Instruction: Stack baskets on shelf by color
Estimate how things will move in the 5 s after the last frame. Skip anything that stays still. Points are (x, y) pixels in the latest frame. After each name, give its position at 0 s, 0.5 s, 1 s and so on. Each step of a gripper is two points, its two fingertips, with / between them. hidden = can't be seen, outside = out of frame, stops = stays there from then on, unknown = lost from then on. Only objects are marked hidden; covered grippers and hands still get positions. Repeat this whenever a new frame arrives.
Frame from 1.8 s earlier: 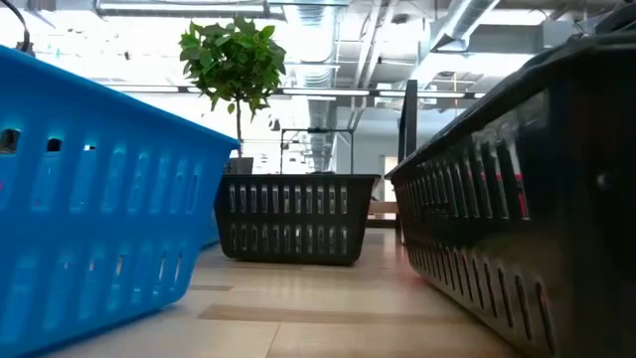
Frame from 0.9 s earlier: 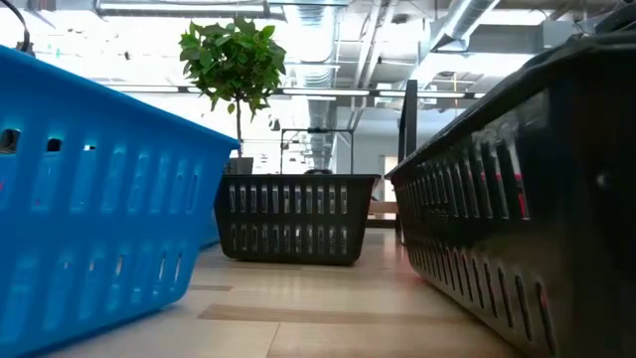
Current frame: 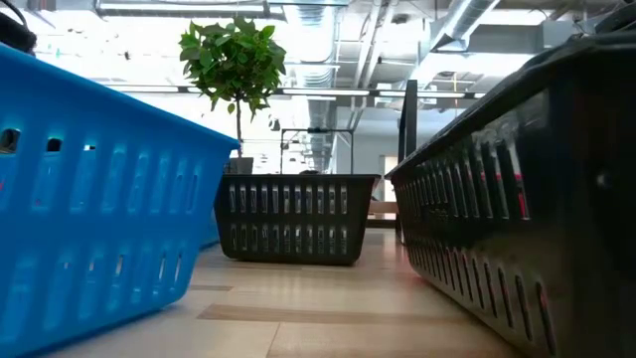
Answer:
large black plastic basket: (532, 199) (532, 199) (532, 199) (532, 199) (532, 199) (532, 199) (532, 199) (532, 199) (532, 199) (532, 199) (542, 188)
left gripper: outside (79, 72)/(62, 78) (79, 45)/(65, 49) outside outside outside outside outside outside outside outside
right gripper: outside outside (502, 30)/(527, 45) outside outside outside outside (477, 164)/(512, 169) (491, 175)/(528, 179) (504, 190)/(542, 193) (515, 202)/(530, 204)

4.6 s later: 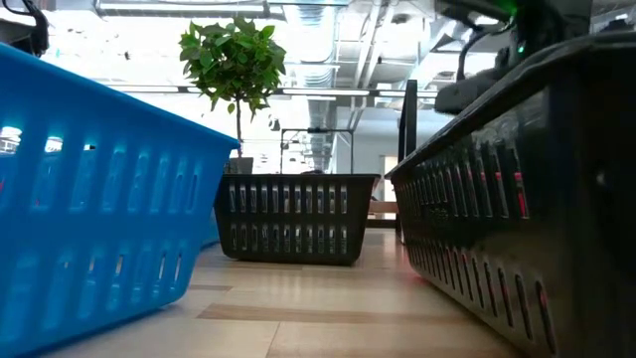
pink plastic basket: (492, 224) (502, 224) (517, 139) hidden (273, 31) (261, 133) (267, 149) (273, 165) (275, 171) (281, 169) (290, 173)
large black plastic basket: (532, 199) (545, 185) stops
right gripper: (507, 197)/(542, 199) (517, 204)/(527, 206) (517, 107)/(527, 109) outside (303, 27)/(310, 30) (296, 117)/(302, 121) (295, 132)/(305, 135) (294, 146)/(309, 149) (287, 143)/(301, 144) (293, 151)/(303, 152) (305, 166)/(314, 166)

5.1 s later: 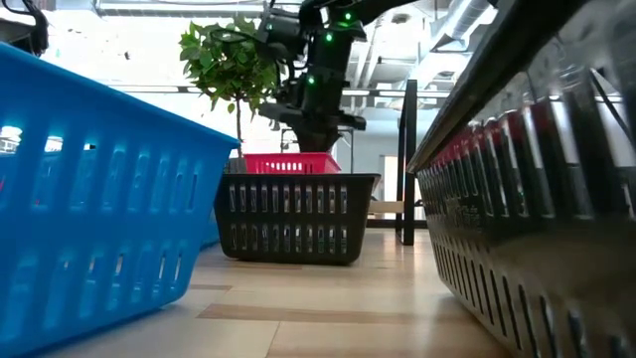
pink plastic basket: hidden hidden hidden hidden hidden hidden hidden hidden (45, 214) (45, 214) (52, 175)
left gripper: outside outside outside outside outside outside outside outside (25, 194)/(5, 194) (22, 194)/(14, 194) (26, 151)/(18, 151)
right gripper: (306, 167)/(316, 167) (171, 73)/(186, 83) (129, 23)/(141, 34) (170, 12)/(183, 26) (220, 11)/(242, 37) (257, 5)/(275, 29) (275, 3)/(285, 14) outside outside (272, 0)/(283, 5) (272, 4)/(289, 19)

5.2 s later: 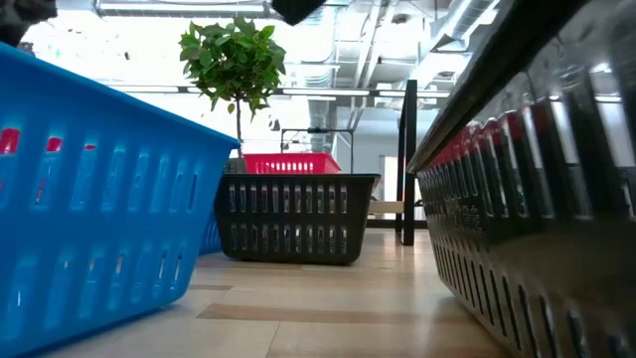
pink plastic basket: (55, 159) (124, 48) (186, 19) (195, 16) (196, 17) (221, 31) (288, 36) (363, 13) (381, 11) (312, 38) (285, 64)
left gripper: (28, 134)/(20, 134) (91, 28)/(84, 30) outside outside outside outside (160, 10)/(149, 0) outside outside outside outside
right gripper: (272, 6)/(291, 25) outside outside outside outside (266, 21)/(273, 26) (284, 39)/(290, 41) outside outside (316, 68)/(313, 77) (318, 79)/(315, 89)

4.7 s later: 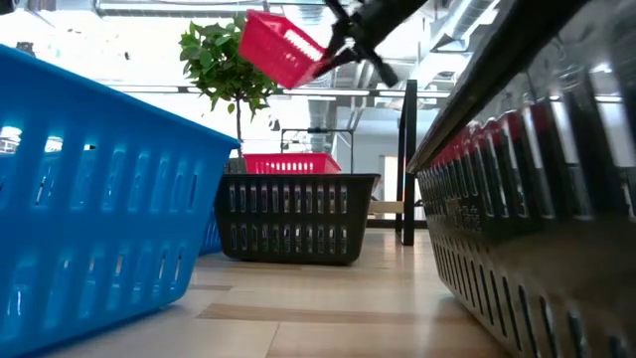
pink plastic basket: (284, 49) (285, 74) (286, 98) (288, 121) (290, 123) (293, 127) (292, 126) (294, 127) (290, 134) (286, 139) (287, 143)
right gripper: (316, 68)/(313, 77) (319, 87)/(316, 97) (322, 106)/(319, 118) (326, 124)/(323, 138) (327, 127)/(324, 141) (330, 130)/(328, 144) (328, 129)/(326, 142) (329, 132)/(328, 145) (326, 137)/(329, 145) (324, 140)/(329, 147) (326, 142)/(329, 152)

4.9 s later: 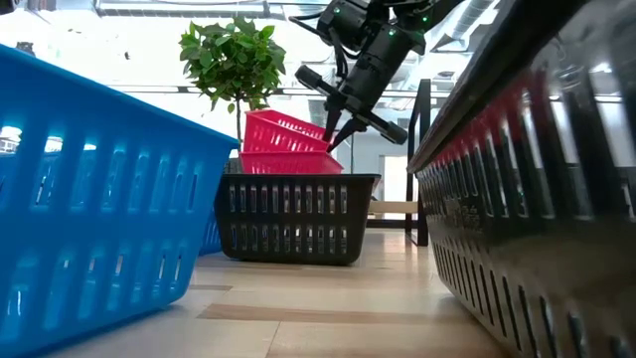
pink plastic basket: (286, 140) (290, 154) (292, 164) (290, 161) (295, 169) stops
pink plastic basket: hidden hidden hidden hidden hidden hidden hidden hidden hidden (541, 138) (392, 112)
right gripper: (325, 141)/(328, 151) (328, 143)/(334, 156) (326, 142)/(338, 157) (308, 117)/(333, 130) (307, 51)/(335, 76) outside outside outside outside (528, 125)/(538, 127) (384, 101)/(391, 103)

